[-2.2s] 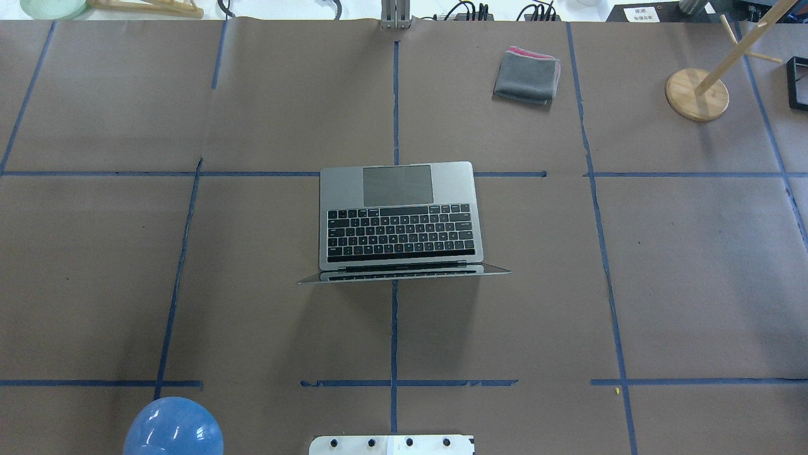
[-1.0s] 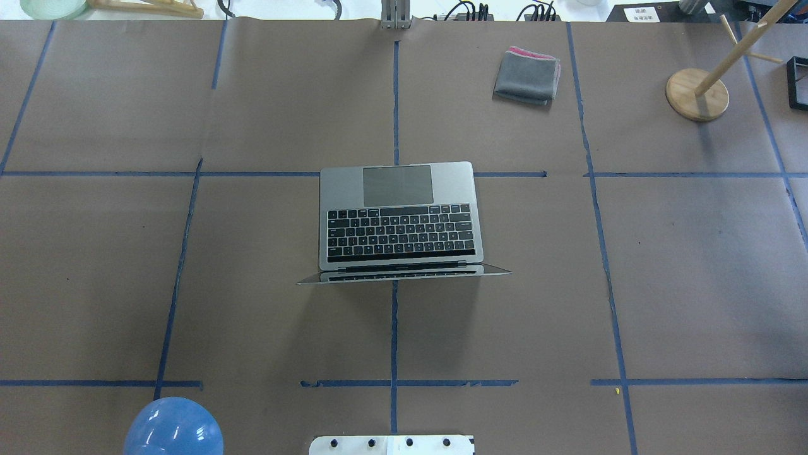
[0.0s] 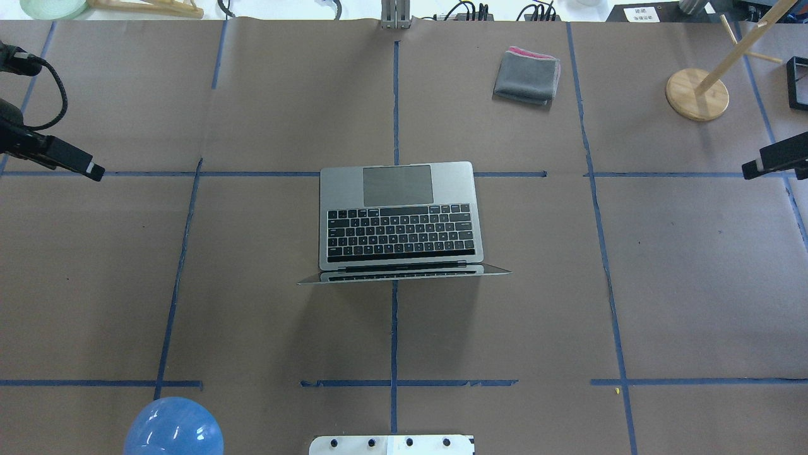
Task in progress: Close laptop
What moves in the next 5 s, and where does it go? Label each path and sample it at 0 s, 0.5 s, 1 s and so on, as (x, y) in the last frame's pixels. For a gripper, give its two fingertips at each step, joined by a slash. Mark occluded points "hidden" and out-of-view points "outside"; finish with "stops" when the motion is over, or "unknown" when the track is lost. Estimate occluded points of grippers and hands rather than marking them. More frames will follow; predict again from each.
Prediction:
robot's left gripper: (60, 165)/(101, 175) (150, 224)/(188, 229) (217, 277)/(254, 281) (249, 307)/(277, 314) (277, 334)/(282, 335) (298, 331)/(299, 331) (301, 328)/(301, 328) (306, 310)/(306, 310) (308, 295)/(308, 295) (308, 284)/(308, 284) (307, 275)/(307, 275)
robot's right gripper: (744, 174)/(792, 174) (687, 212)/(723, 215) (654, 266)/(682, 265) (605, 310)/(628, 305) (567, 339)/(577, 337) (537, 333)/(537, 333) (515, 327)/(515, 327) (514, 321)/(514, 321) (504, 292)/(504, 292) (500, 264)/(500, 264) (494, 234)/(494, 234)

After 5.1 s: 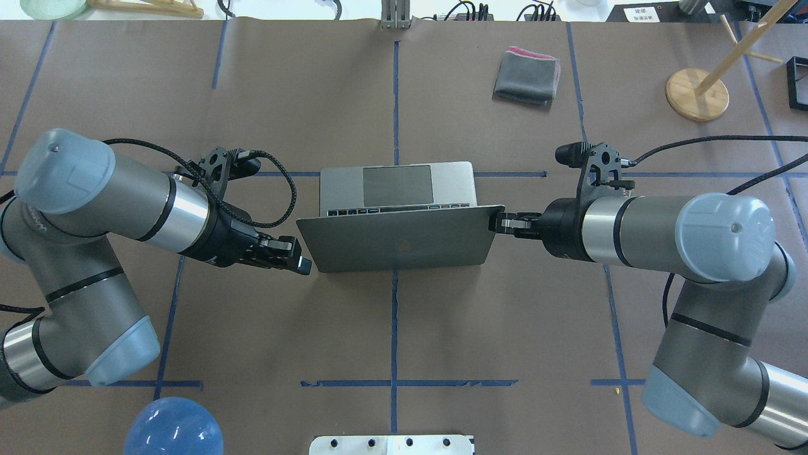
robot's left gripper: (308, 269)/(308, 269) (313, 239)/(314, 239) (315, 212)/(315, 212) (320, 193)/(321, 193) (321, 183)/(321, 183) (321, 181)/(322, 181) (293, 166)/(307, 164) (194, 144)/(235, 140) (47, 120)/(93, 133) outside outside
robot's right gripper: (490, 225)/(490, 225) (486, 197)/(486, 197) (483, 190)/(483, 190) (476, 186)/(476, 186) (469, 184)/(469, 184) (470, 182)/(471, 182) (484, 161)/(501, 166) (564, 134)/(609, 138) (704, 127)/(749, 121) outside outside

